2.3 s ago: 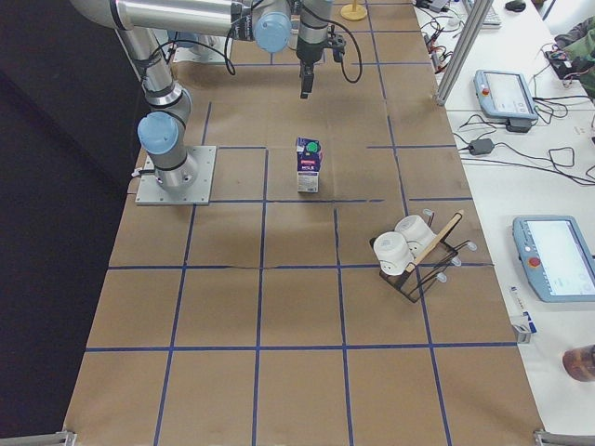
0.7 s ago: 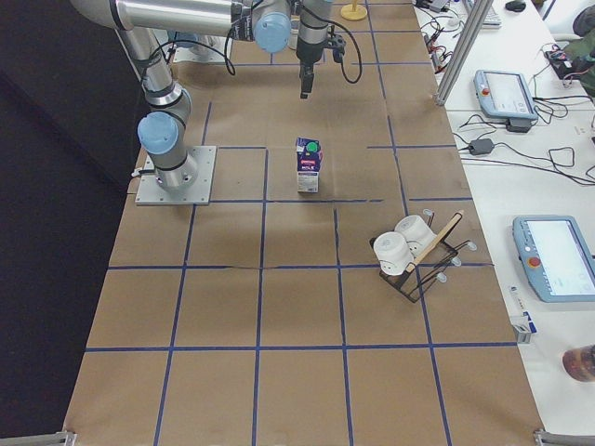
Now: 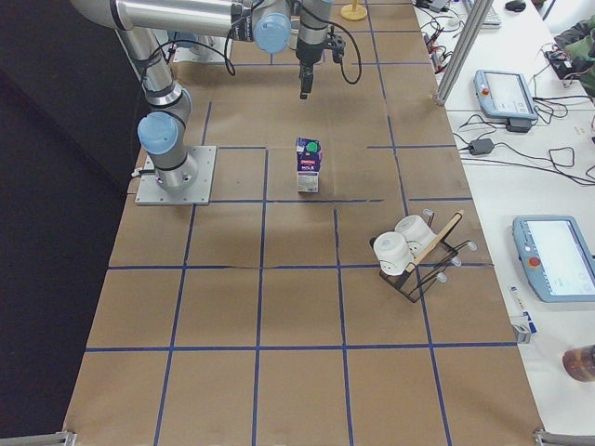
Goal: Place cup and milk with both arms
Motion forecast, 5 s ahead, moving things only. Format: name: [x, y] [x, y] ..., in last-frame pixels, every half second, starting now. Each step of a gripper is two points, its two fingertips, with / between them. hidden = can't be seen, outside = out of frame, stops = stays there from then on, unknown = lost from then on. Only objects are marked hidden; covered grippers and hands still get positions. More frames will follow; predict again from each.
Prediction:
robot's left gripper: outside/[309, 6] outside/[297, 5] outside/[289, 5] [289, 2]/[288, 14] [288, 9]/[287, 20] [295, 10]/[295, 22] [296, 14]/[295, 25] [297, 21]/[296, 29] [297, 26]/[297, 28] [301, 23]/[301, 24] [312, 24]/[312, 25]

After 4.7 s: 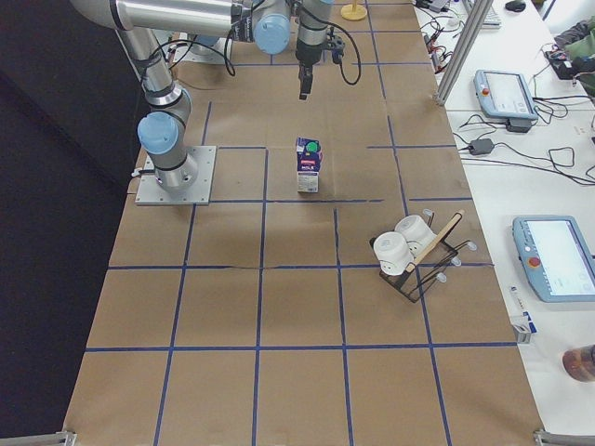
white mug: hidden hidden hidden [347, 65] [354, 73] [360, 80] stops
robot's left gripper: [304, 22]/[304, 23] [316, 28]/[316, 28] [333, 43]/[333, 44] [348, 57]/[348, 58] [354, 67]/[354, 68] [360, 71]/[360, 72] [361, 71]/[361, 72] [361, 73]/[361, 74] [361, 70]/[362, 75] [356, 52]/[358, 63] [331, 18]/[331, 32]
robot's right gripper: [302, 80]/[302, 99] [302, 80]/[302, 99] [302, 80]/[302, 99] [302, 80]/[302, 99] [302, 80]/[302, 99] [302, 80]/[302, 99] [300, 82]/[300, 101] [299, 87]/[299, 106] [301, 86]/[301, 104] [308, 75]/[308, 94] [310, 68]/[310, 86]

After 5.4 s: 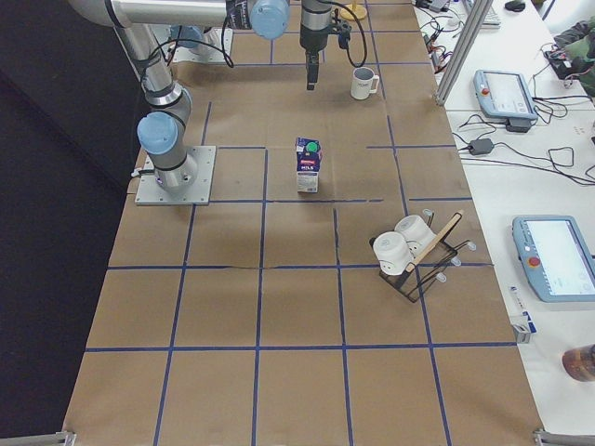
blue and white milk carton: [309, 165] [309, 165] [309, 165] [309, 165] [309, 165] [309, 165] [309, 165] [309, 166] [316, 158] [330, 141] [352, 113]
robot's left gripper: outside/[307, 7] outside outside outside outside stops
robot's right gripper: [310, 72]/[311, 91] [312, 99]/[311, 120] [304, 120]/[302, 142] [302, 131]/[300, 152] [311, 135]/[309, 156] [314, 142]/[311, 163] [312, 145]/[309, 165] [310, 149]/[308, 165] [313, 150]/[313, 159] [327, 125]/[327, 134] [351, 93]/[354, 102]

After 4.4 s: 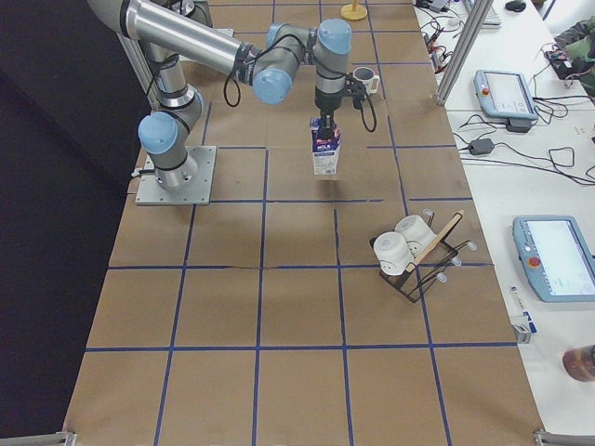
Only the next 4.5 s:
blue and white milk carton: [325, 147] [347, 119] [367, 93] [370, 91] stops
robot's right gripper: [324, 130]/[324, 139] [344, 100]/[347, 108] [369, 77]/[372, 84] [374, 76]/[377, 83] [373, 75]/[377, 85] [373, 69]/[379, 84] [362, 58]/[370, 74] [328, 65]/[332, 84] [310, 66]/[310, 84] [308, 63]/[308, 82]

